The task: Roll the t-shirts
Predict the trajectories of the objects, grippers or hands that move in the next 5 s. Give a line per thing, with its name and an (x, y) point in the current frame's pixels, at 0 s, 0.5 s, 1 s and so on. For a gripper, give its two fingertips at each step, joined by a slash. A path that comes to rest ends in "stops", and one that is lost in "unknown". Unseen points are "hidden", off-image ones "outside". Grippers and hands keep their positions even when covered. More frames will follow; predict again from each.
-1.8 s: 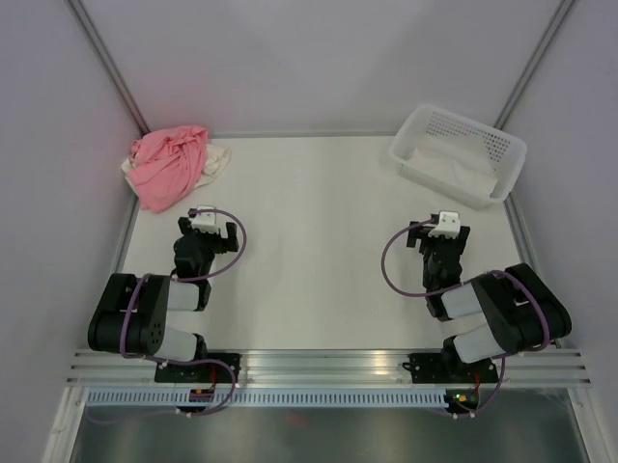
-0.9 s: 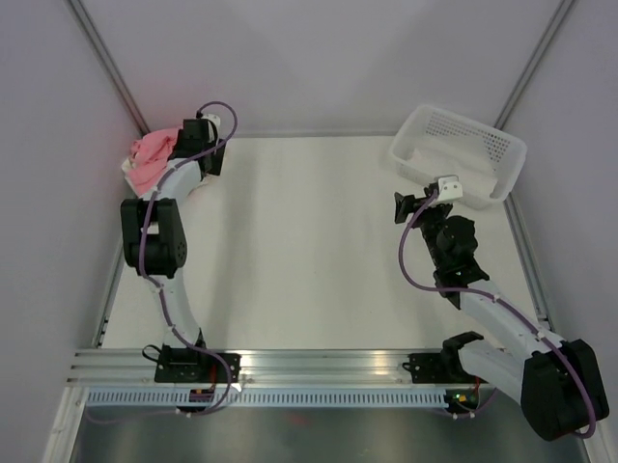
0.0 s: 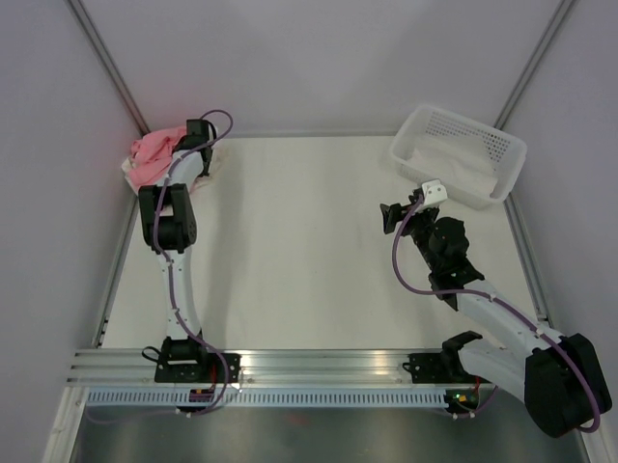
pink t-shirt: (169, 165) (171, 164) (207, 173) (263, 230) (301, 271) (299, 271) (302, 268) (317, 230) (331, 218) (339, 239) (326, 236)
robot's left gripper: (193, 174)/(193, 174) (188, 166)/(188, 166) (222, 160)/(222, 160) (266, 171)/(266, 171) (227, 230)/(246, 245) (228, 266)/(243, 280) (239, 270)/(239, 270) (217, 204)/(217, 204) (200, 197)/(200, 197) (227, 238)/(227, 238) (229, 255)/(229, 255)
robot's right gripper: (381, 204)/(406, 196) (380, 206)/(406, 198) (377, 206)/(402, 197) (365, 198)/(389, 187) (357, 214)/(378, 206) (338, 265)/(356, 253) (357, 264)/(357, 264) (384, 187)/(384, 187) (421, 183)/(421, 183) (381, 148)/(381, 148) (338, 156)/(361, 150)

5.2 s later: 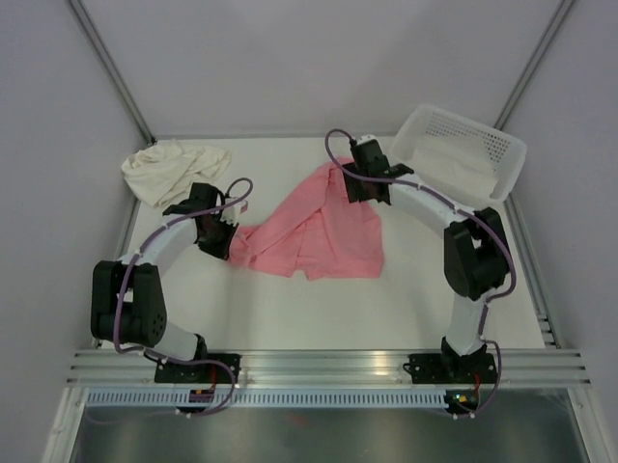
pink t-shirt: (320, 232) (320, 232) (311, 223) (338, 230) (347, 263) (348, 267) (348, 267) (348, 266) (326, 245) (326, 240) (325, 239)
robot's left gripper: (227, 257)/(227, 257) (226, 261)/(226, 261) (222, 251)/(222, 251) (213, 231)/(218, 233) (243, 241)/(257, 253) (303, 275)/(309, 293) (313, 284)/(314, 288) (314, 279)/(314, 279) (276, 164)/(276, 164) (264, 167)/(279, 177) (227, 193)/(238, 198)
robot's right gripper: (356, 194)/(378, 189) (372, 258)/(391, 257) (367, 240)/(367, 240) (396, 167)/(396, 167) (365, 222)/(365, 222) (367, 222)/(367, 222) (368, 220)/(368, 220) (370, 220)/(370, 220) (375, 227)/(375, 227) stops

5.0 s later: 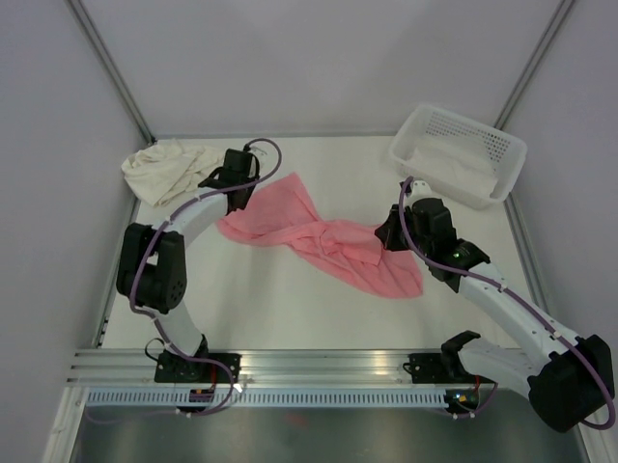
pink t-shirt: (324, 239) (324, 239) (324, 239) (325, 238) (335, 231) (335, 223) (280, 160) (300, 192) (307, 210) (304, 205) (313, 194)
robot's left gripper: (227, 193)/(238, 198) (210, 215)/(222, 218) (207, 212)/(218, 214) (219, 227)/(219, 227) (190, 217)/(190, 217) (176, 188)/(176, 188) (135, 115)/(135, 115) (161, 179)/(161, 179) (175, 224)/(175, 224) (145, 173)/(145, 173) (145, 136)/(145, 136)
robot's right gripper: (376, 231)/(376, 231) (376, 231)/(376, 231) (376, 231)/(376, 231) (381, 229)/(381, 229) (427, 185)/(427, 185) (406, 158)/(406, 158) (403, 72)/(403, 72) (399, 184)/(399, 184) (413, 221)/(413, 221) (453, 159)/(453, 159) (422, 101)/(422, 101)

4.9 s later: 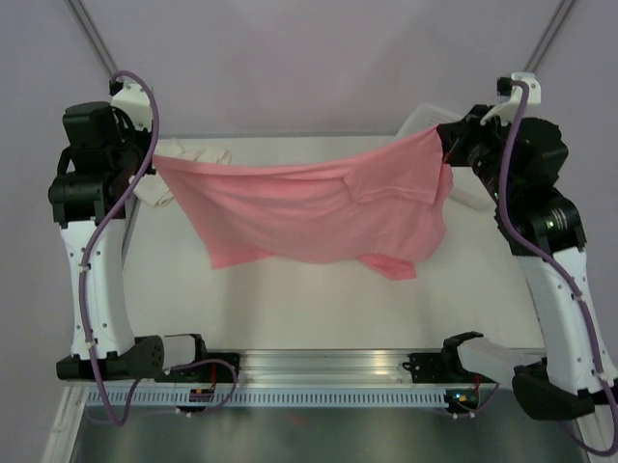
pink t-shirt: (315, 205) (308, 154) (304, 130) (309, 181) (306, 223) (306, 229) (307, 221) (307, 218) stops
robot's left gripper: (145, 149)/(145, 149) (134, 109)/(134, 109) (143, 106)/(143, 106) (167, 171)/(167, 171) (186, 265)/(186, 265) (190, 260)/(190, 260) (192, 235)/(192, 235) (194, 235)/(194, 235) (193, 232)/(193, 232) (187, 231)/(202, 234) (187, 241)/(201, 246)
robot's right gripper: (440, 125)/(440, 125) (411, 45)/(411, 45) (417, 52)/(417, 52) (413, 166)/(413, 166) (408, 255)/(408, 255) (403, 257)/(403, 257) (397, 231)/(397, 231) (399, 227)/(399, 227) (401, 224)/(401, 224) (396, 223)/(407, 227) (415, 226)/(430, 232)

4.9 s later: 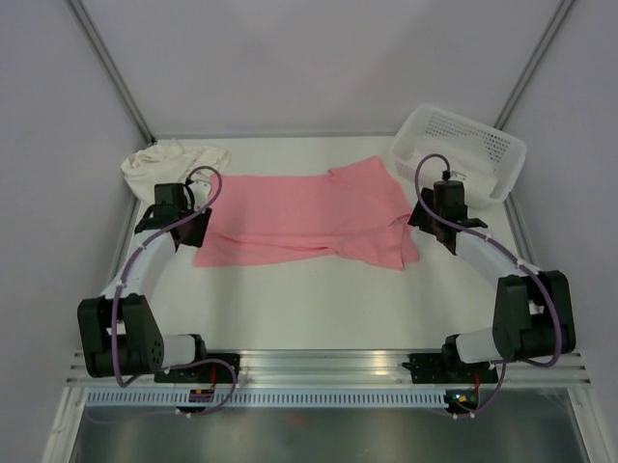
pink t-shirt: (307, 215) (307, 215) (307, 215) (307, 215) (307, 219) (307, 235) (307, 242) stops
robot's left gripper: (186, 233)/(201, 237) (190, 255)/(204, 263) (197, 250)/(209, 258) (203, 256)/(203, 256) (197, 257)/(197, 257) (189, 277)/(189, 277) (181, 273)/(194, 287) (187, 264)/(202, 274) stops
robot's right gripper: (412, 218)/(429, 224) (411, 246)/(423, 251) (410, 247)/(421, 252) (408, 252)/(421, 258) (414, 257)/(414, 257) (422, 269)/(422, 269) (423, 267)/(435, 275) (398, 280)/(411, 286) (389, 293)/(396, 296) (381, 282)/(381, 282) (368, 252)/(368, 252)

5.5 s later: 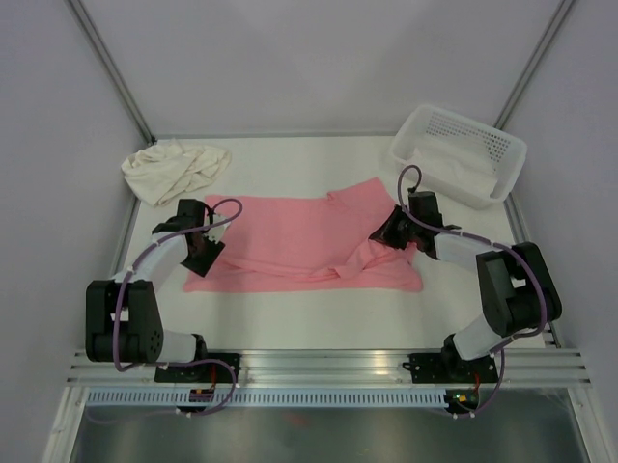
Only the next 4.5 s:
robot's left gripper: (187, 264)/(202, 273) (186, 261)/(202, 270) (189, 245)/(205, 254) (195, 244)/(205, 250) (200, 249)/(200, 249) (200, 249)/(200, 249) (197, 249)/(197, 249) (193, 251)/(193, 251) (189, 251)/(189, 251) (184, 252)/(184, 252)
robot's right gripper: (370, 237)/(370, 237) (373, 233)/(373, 233) (375, 228)/(375, 228) (380, 226)/(388, 230) (331, 244)/(341, 241) (331, 259)/(339, 255) (340, 247)/(340, 247) (343, 235)/(343, 235) (334, 236)/(346, 231) (357, 226)/(361, 225)

